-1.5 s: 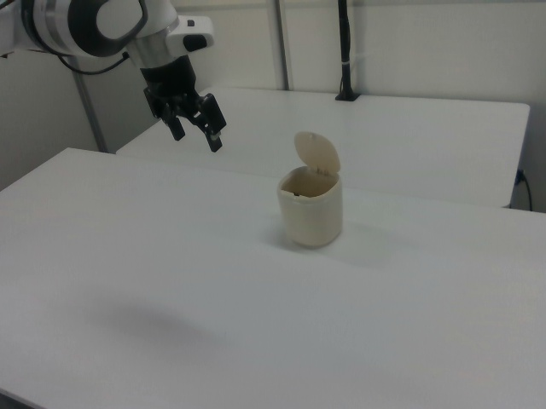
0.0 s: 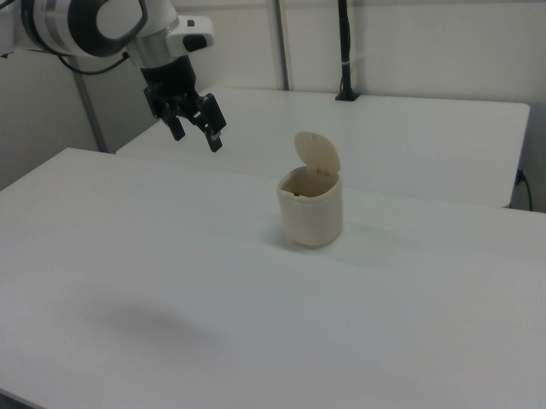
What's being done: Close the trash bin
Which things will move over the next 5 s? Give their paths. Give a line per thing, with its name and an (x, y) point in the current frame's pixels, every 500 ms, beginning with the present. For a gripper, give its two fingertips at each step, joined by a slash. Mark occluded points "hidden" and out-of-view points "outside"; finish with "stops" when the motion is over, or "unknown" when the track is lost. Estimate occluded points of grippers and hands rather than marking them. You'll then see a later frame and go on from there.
cream trash bin lid: (317, 153) (317, 153) (317, 153) (317, 153) (317, 153) (317, 153) (317, 153) (316, 156) (312, 163) (310, 169) (310, 175)
gripper: (216, 147)/(183, 138) (221, 150)/(189, 141) (255, 124)/(230, 116) (279, 85)/(275, 83) (307, 95)/(307, 95) (313, 113)/(313, 113) (317, 130)/(317, 130) (322, 134)/(321, 134) (314, 148)/(314, 148) (299, 172)/(298, 172) (298, 182)/(298, 181)

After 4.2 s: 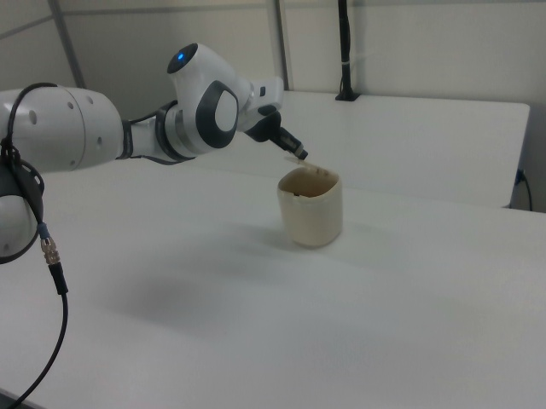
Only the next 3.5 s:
cream trash bin lid: (311, 166) (310, 172) (309, 178) (309, 183) stops
gripper: (304, 156)/(304, 156) (298, 180)/(298, 180) (298, 182)/(298, 182) (293, 170)/(293, 170) (242, 155)/(233, 149) (197, 155)/(175, 142) (199, 159)/(169, 149) (202, 156)/(171, 144)

